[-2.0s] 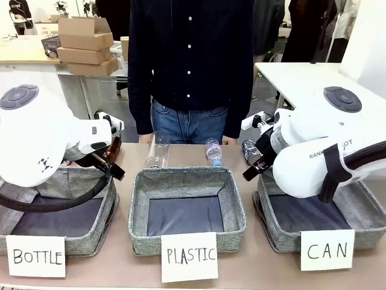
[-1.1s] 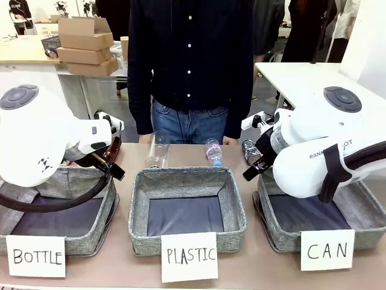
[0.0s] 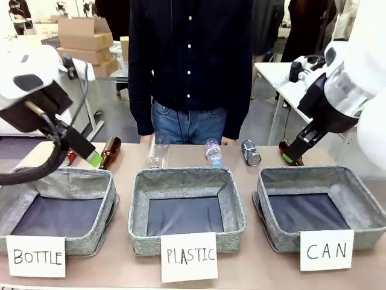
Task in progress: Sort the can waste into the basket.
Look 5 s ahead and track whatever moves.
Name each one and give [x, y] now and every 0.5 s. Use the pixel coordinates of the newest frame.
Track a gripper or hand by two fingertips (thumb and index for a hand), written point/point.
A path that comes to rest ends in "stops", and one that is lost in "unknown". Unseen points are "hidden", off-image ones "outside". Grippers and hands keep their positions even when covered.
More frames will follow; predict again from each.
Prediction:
small plastic bottle with blue cap: [214, 152] [214, 152] [214, 152] [210, 122] [203, 72] [197, 40] [195, 83] [193, 125] [191, 168] [189, 211] [189, 211]
hand on the left: [151, 146]/[147, 152] [152, 146]/[148, 152] [151, 146]/[147, 152] [151, 146]/[147, 152] [151, 146]/[147, 152] [151, 146]/[146, 152] [150, 145]/[145, 152] [149, 145]/[144, 152] [148, 145]/[143, 152] [147, 144]/[142, 152] [141, 146]/[136, 153]
hand on the right: [223, 146]/[227, 152] [223, 146]/[227, 152] [216, 122]/[216, 130] [214, 91]/[205, 100] [215, 56]/[193, 63] [215, 33]/[185, 39] [213, 53]/[190, 60] [210, 74]/[195, 81] [208, 94]/[200, 103] [205, 115]/[205, 124] [217, 143]/[221, 147]
robot's left gripper: [96, 162]/[75, 147] [75, 158]/[78, 158] [46, 119]/[73, 142] [50, 122]/[74, 146] [50, 120]/[73, 145] [101, 111]/[88, 126] [112, 120]/[93, 129] [112, 120]/[93, 129] [107, 126]/[86, 131] [63, 130]/[37, 131] [79, 145]/[59, 147]
robot's right gripper: [313, 135]/[288, 156] [313, 154]/[293, 152] [317, 147]/[317, 115] [315, 153]/[313, 122] [319, 153]/[317, 122] stops

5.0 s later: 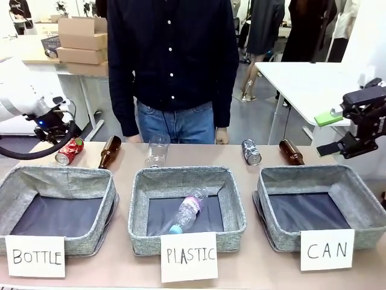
crushed red can: [70, 151] [70, 151] [73, 152] [74, 152] [70, 116] [69, 122] [73, 123] [105, 128] [179, 145] [250, 163] [288, 182]
large clear plastic bottle: [157, 152] [157, 152] [157, 152] [157, 152] [164, 140] [188, 44] [190, 9] [188, 1] stops
hand on the left: [141, 146]/[136, 153] [139, 146]/[135, 153] [142, 146]/[138, 153] [158, 130]/[145, 139] [174, 126]/[153, 136] [196, 47]/[170, 33] [189, 13]/[169, 3] [180, 2]/[167, 0] [182, 2]/[168, 0] stops
robot's left gripper: [79, 145]/[59, 147] [87, 145]/[72, 148] [90, 145]/[81, 147] [91, 145]/[80, 147] [85, 113]/[73, 118] [87, 87]/[83, 93] [84, 96]/[81, 105] [130, 107]/[131, 112] [176, 115]/[181, 117] [305, 165]/[303, 154] [314, 175]/[312, 165]
robot's right gripper: [318, 152]/[317, 122] [319, 152]/[317, 122] [319, 152]/[317, 122] [319, 152]/[317, 122] [319, 152]/[317, 122] [319, 152]/[317, 122] [319, 152]/[317, 122] [318, 152]/[317, 122] [318, 152]/[317, 122] [340, 146]/[337, 116] outside

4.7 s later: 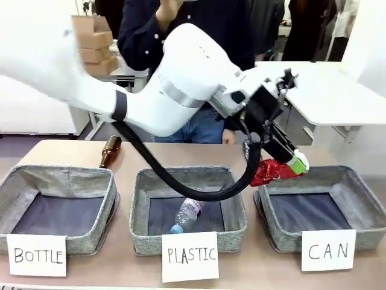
crushed red can: [277, 170] [294, 190] [311, 211] stops
small plastic bottle with blue cap: [189, 211] [189, 211] [189, 211] [189, 211] [189, 211] [189, 211] [189, 211] [205, 208] [212, 206] stops
large clear plastic bottle: [189, 0] [190, 0] [191, 1] [193, 1] [193, 1] [188, 4] [181, 98] [179, 203] [182, 213] stops
hand on the left: [183, 1]/[169, 0] [183, 2]/[170, 0] [184, 2]/[171, 0] [186, 2]/[173, 0] [186, 2]/[173, 0] [186, 5]/[167, 0] [182, 83]/[162, 87] [172, 171]/[159, 192] [168, 143]/[160, 156] [146, 139]/[143, 145] [147, 120]/[141, 125]
hand on the right: [224, 143]/[228, 147] [223, 143]/[228, 147] [223, 143]/[227, 147] [223, 143]/[227, 147] [223, 143]/[227, 147] [223, 144]/[228, 149] [226, 143]/[230, 147] [226, 142]/[230, 146] [221, 143]/[224, 147] [214, 143]/[218, 147] [214, 143]/[218, 146]
robot's left gripper: [302, 171]/[300, 160] [332, 182]/[329, 172] [342, 179]/[338, 164] [330, 175]/[323, 160] [253, 158]/[244, 161] [145, 100]/[147, 122] [40, 79]/[52, 109] [63, 80]/[73, 109] stops
robot's right gripper: outside outside outside outside outside [344, 121]/[342, 92] [333, 125]/[325, 94] [333, 125]/[326, 94] [333, 125]/[326, 94] [294, 123]/[265, 118] [288, 122]/[259, 121]

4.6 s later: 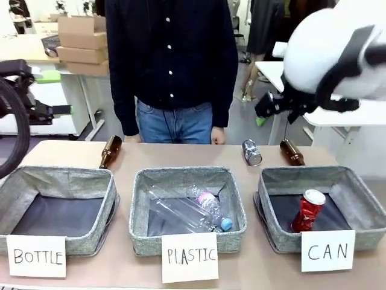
black and silver can: [252, 153] [252, 153] [252, 153] [252, 153] [252, 153] [252, 153] [252, 153] [251, 151] [250, 146] [287, 149] [349, 159]
brown glass bottle: [110, 153] hidden hidden hidden hidden hidden hidden [82, 162] [59, 200] [52, 217] [57, 220]
hand on the left: [141, 145]/[136, 152] [148, 113]/[142, 119] [155, 82]/[149, 86] [163, 50]/[155, 53] [170, 19]/[161, 20] [175, 0]/[165, 0] [148, 56]/[130, 57] [103, 140]/[77, 144] [92, 144]/[69, 149] [108, 146]/[92, 152] [141, 146]/[134, 153]
hand on the right: [212, 143]/[217, 146] [214, 143]/[219, 146] [216, 143]/[221, 147] [219, 143]/[223, 147] [221, 143]/[225, 147] [222, 143]/[226, 148] [222, 144]/[227, 148] [223, 143]/[227, 147] [221, 143]/[226, 147] [219, 143]/[223, 146] [215, 143]/[220, 146]
robot's right gripper: [288, 122]/[259, 120] [288, 122]/[259, 121] [288, 122]/[259, 122] [284, 130]/[258, 131] [268, 142]/[246, 141] [262, 154]/[241, 152] [261, 157]/[244, 155] [255, 159]/[245, 158] [254, 157]/[244, 156] [259, 136]/[248, 135] [358, 165]/[346, 163]

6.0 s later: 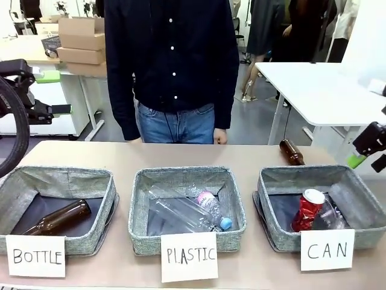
black and silver can: [329, 213] [311, 206] stops
brown glass bottle: [292, 154] [292, 154] [263, 148] [185, 7] hidden hidden hidden [109, 120] [38, 202] [40, 214] [40, 214]
hand on the left: [142, 147]/[138, 154] [153, 146]/[148, 153] [152, 146]/[147, 153] [151, 145]/[147, 152] [170, 123]/[167, 132] [180, 2]/[176, 0] [161, 45]/[154, 61] [119, 108]/[108, 129] [41, 196]/[24, 196] [82, 172]/[70, 178] [142, 134]/[137, 139]
hand on the right: [215, 142]/[220, 145] [277, 140]/[299, 135] [251, 146]/[269, 144] [177, 5]/[190, 0] [186, 1]/[194, 0] [184, 1]/[190, 0] [206, 79]/[210, 80] [222, 140]/[225, 144] [219, 138]/[221, 142] [216, 139]/[219, 143] [213, 141]/[218, 145]
robot's right gripper: [373, 170]/[350, 165] [375, 165]/[345, 158] [319, 120]/[312, 93] [320, 124]/[311, 99] stops

